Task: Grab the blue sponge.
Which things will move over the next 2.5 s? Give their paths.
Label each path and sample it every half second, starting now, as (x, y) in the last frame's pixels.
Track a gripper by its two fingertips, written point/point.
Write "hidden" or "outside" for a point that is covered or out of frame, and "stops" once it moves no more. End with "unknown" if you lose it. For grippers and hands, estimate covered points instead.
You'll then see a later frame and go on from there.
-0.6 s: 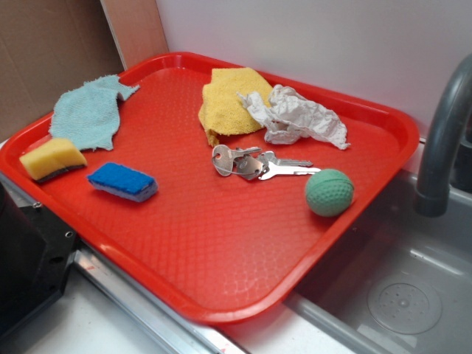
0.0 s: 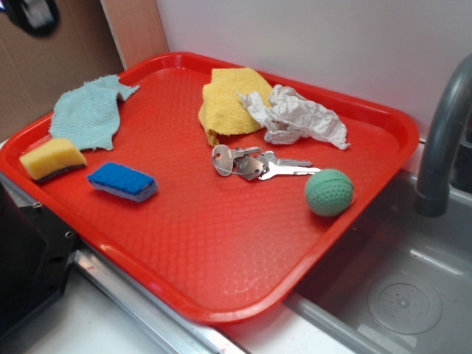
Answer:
blue sponge: (122, 181) (127, 182) (132, 183) (136, 163) (96, 80) (43, 0)
robot's right gripper: (25, 15)/(56, 34) (109, 122)/(104, 161) (126, 171)/(117, 210) (137, 181)/(134, 210) (78, 94)/(101, 112) outside

